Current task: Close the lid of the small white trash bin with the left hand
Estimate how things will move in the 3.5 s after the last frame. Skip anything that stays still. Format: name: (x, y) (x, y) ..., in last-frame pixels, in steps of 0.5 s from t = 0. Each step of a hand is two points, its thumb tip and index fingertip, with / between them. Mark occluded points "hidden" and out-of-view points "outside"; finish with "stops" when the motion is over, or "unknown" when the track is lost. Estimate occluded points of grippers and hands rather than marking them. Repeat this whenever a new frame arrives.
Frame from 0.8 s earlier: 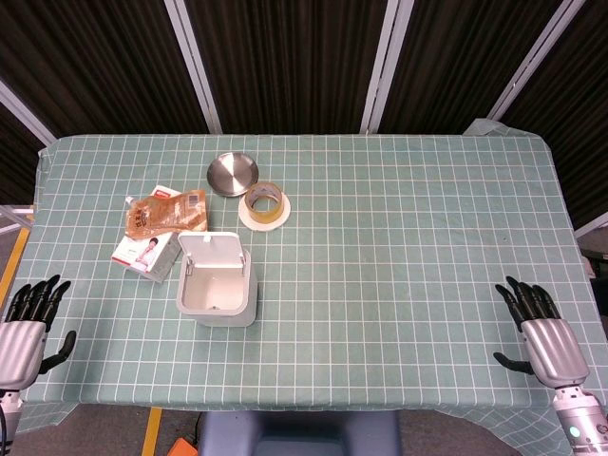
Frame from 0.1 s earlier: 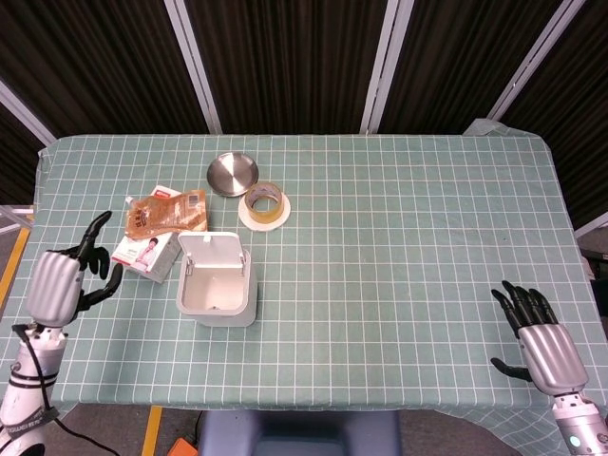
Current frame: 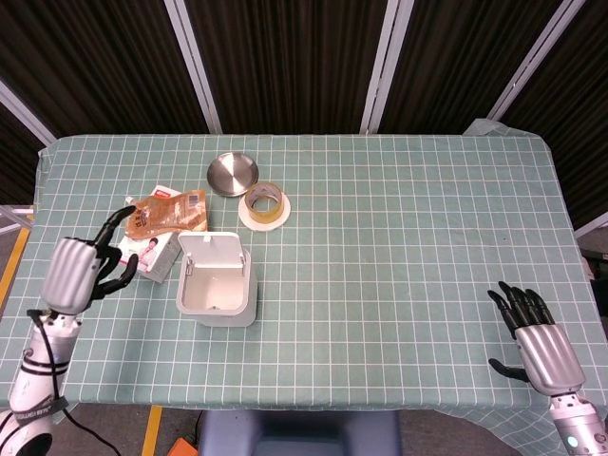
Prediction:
left robot hand: (135, 255)/(135, 207) (193, 249)/(206, 212) (207, 257)/(221, 222) (201, 269)/(218, 236) (191, 296)/(210, 267) (188, 314)/(209, 282) (189, 314)/(212, 274) (131, 317)/(143, 269)
right robot hand: (489, 360)/(488, 291) (489, 360)/(488, 291) (491, 365)/(488, 294) (490, 367)/(486, 296) (488, 370)/(483, 300) (488, 371)/(482, 301) (487, 372)/(482, 302) (486, 376)/(480, 305)

